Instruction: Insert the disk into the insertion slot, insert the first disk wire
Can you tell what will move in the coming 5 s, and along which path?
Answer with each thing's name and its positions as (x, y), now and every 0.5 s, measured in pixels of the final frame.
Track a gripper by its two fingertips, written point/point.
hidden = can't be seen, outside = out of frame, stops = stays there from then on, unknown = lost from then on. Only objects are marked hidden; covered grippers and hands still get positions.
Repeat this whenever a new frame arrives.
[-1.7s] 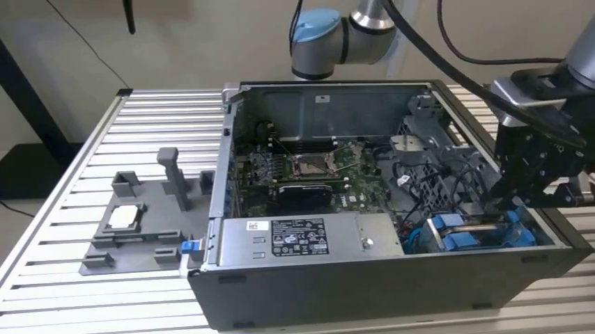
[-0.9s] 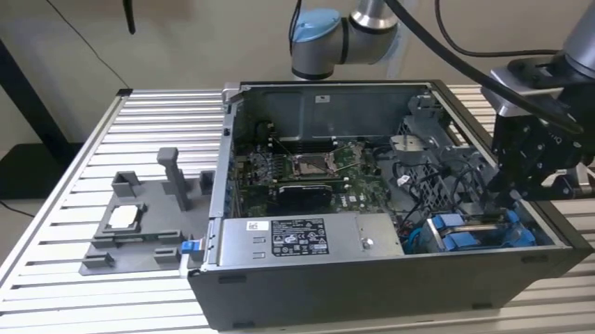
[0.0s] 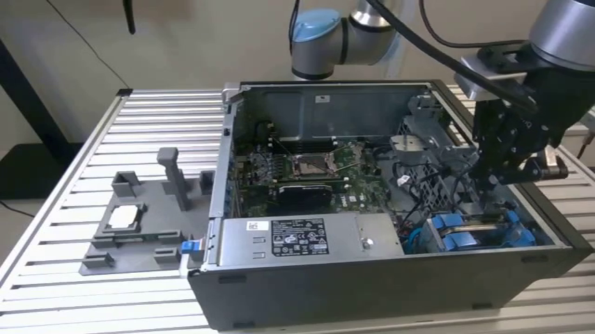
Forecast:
black disk cable: (434, 186) (431, 186) (428, 186) (425, 186) (423, 187) (422, 187) (421, 187) (421, 187) stops
gripper: (475, 178)/(481, 189) (467, 172)/(473, 183) (459, 168)/(464, 178) (450, 164)/(455, 175) (449, 158)/(454, 169) (446, 156)/(452, 166) (444, 160)/(450, 169) (441, 161)/(448, 171) (437, 162)/(444, 171) (431, 162)/(438, 171) (426, 164)/(433, 173)

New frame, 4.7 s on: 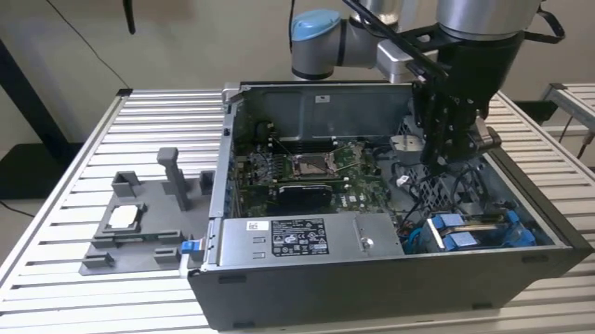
gripper: (428, 163)/(435, 172) (427, 164)/(434, 173) (433, 164)/(440, 173) (431, 166)/(437, 174) (432, 169)/(435, 172) (436, 170)/(438, 174) (439, 175)/(442, 178) (442, 178)/(445, 181) (437, 176)/(443, 184) stops

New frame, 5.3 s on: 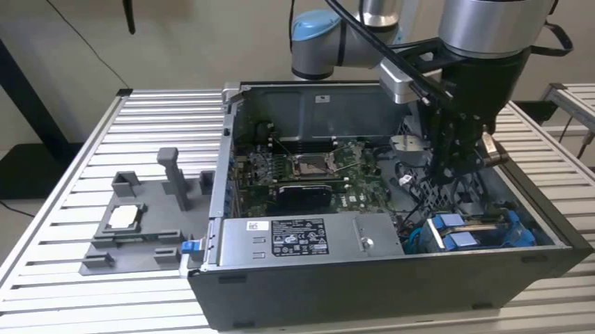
black disk cable: (417, 191) (419, 191) (420, 191) (423, 192) (426, 194) (429, 197) (432, 199) (434, 200) stops
gripper: (437, 175)/(443, 183) (439, 175)/(445, 182) (442, 177)/(445, 181) (447, 181)/(450, 184) (451, 187)/(454, 190) (458, 193)/(460, 197) (463, 198)/(466, 202) (469, 203)/(472, 207) (475, 205)/(478, 209) (474, 208)/(476, 211) (472, 209)/(475, 213)

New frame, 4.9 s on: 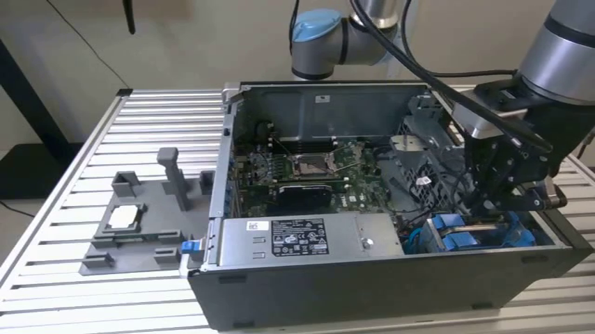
black disk cable: (436, 202) (436, 203) (435, 203) (435, 203) (434, 201) (433, 198) (432, 196) (431, 194) stops
gripper: (472, 209)/(475, 213) (472, 209)/(474, 213) (473, 211)/(475, 214) (472, 216)/(475, 219) (472, 216)/(475, 220) (472, 212)/(477, 220) (477, 203)/(484, 212) (478, 202)/(484, 211) (479, 194)/(485, 203) (471, 190)/(477, 199) (460, 184)/(466, 193)

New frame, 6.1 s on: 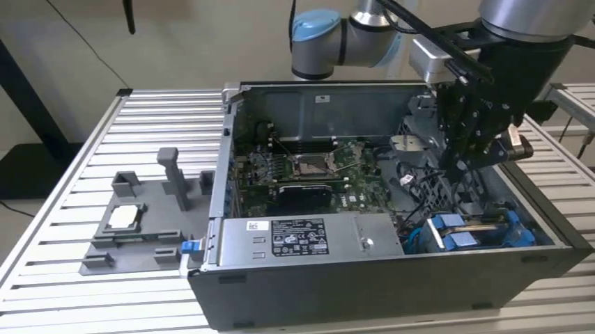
black disk cable: (424, 189) (425, 190) (425, 191) (426, 192) (426, 193) (428, 194) (431, 197) (434, 199) stops
gripper: (447, 168)/(452, 176) (444, 170)/(450, 178) (442, 172)/(448, 180) (443, 178)/(446, 182) (448, 182)/(450, 186) (455, 188)/(458, 191) (463, 195)/(465, 198) (470, 199)/(472, 202) (475, 205)/(477, 208) stops

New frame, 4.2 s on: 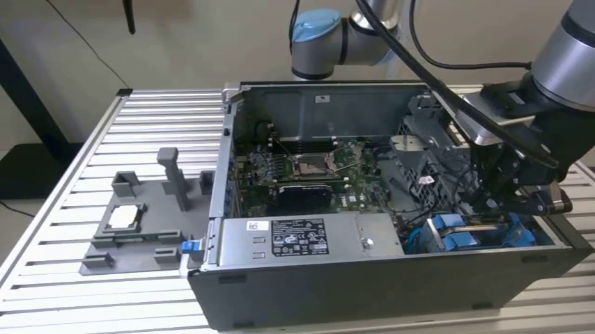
gripper: (476, 206)/(478, 209) (475, 205)/(477, 209) (473, 203)/(475, 207) (471, 202)/(473, 206) (471, 207)/(473, 210) (470, 209)/(471, 212) (472, 212)/(474, 216) (473, 216)/(475, 219) stops

